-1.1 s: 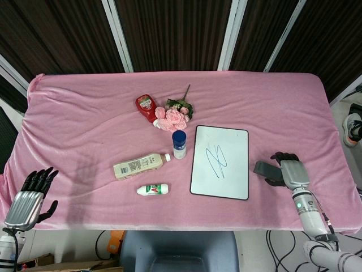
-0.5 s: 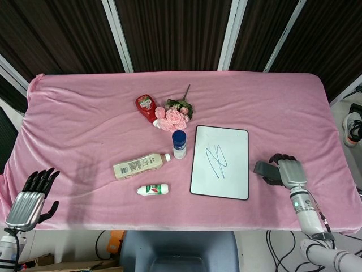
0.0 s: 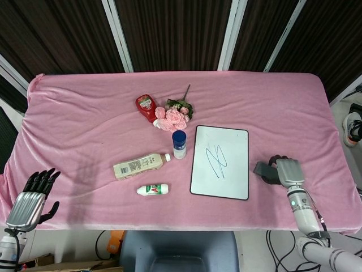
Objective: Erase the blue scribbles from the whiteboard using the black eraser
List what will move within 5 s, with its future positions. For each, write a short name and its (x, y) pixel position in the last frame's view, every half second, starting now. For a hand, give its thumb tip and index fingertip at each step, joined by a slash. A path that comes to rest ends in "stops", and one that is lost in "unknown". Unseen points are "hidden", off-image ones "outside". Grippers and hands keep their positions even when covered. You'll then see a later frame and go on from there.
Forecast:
black eraser: (269, 172) (268, 168) (254, 160) (230, 159) (220, 168) (217, 173) (214, 164) (210, 152) (215, 151) (223, 155) (222, 154)
right robot hand: (262, 176)/(269, 164) (262, 172)/(269, 161) (248, 165)/(256, 152) (224, 165)/(230, 151) (215, 174)/(220, 159) (212, 179)/(217, 165) (209, 170)/(214, 156) (205, 158)/(211, 144) (210, 157)/(215, 143) (219, 161)/(223, 148) (218, 160)/(222, 146)

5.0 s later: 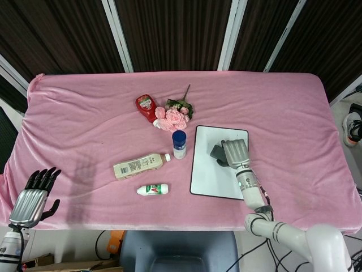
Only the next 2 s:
black eraser: (222, 155) (222, 142) (222, 145) (254, 165) (268, 174)
right robot hand: (218, 160)/(222, 147) (217, 148)/(222, 135) (216, 152)/(222, 137) (247, 171)/(254, 157) (263, 180)/(267, 165)

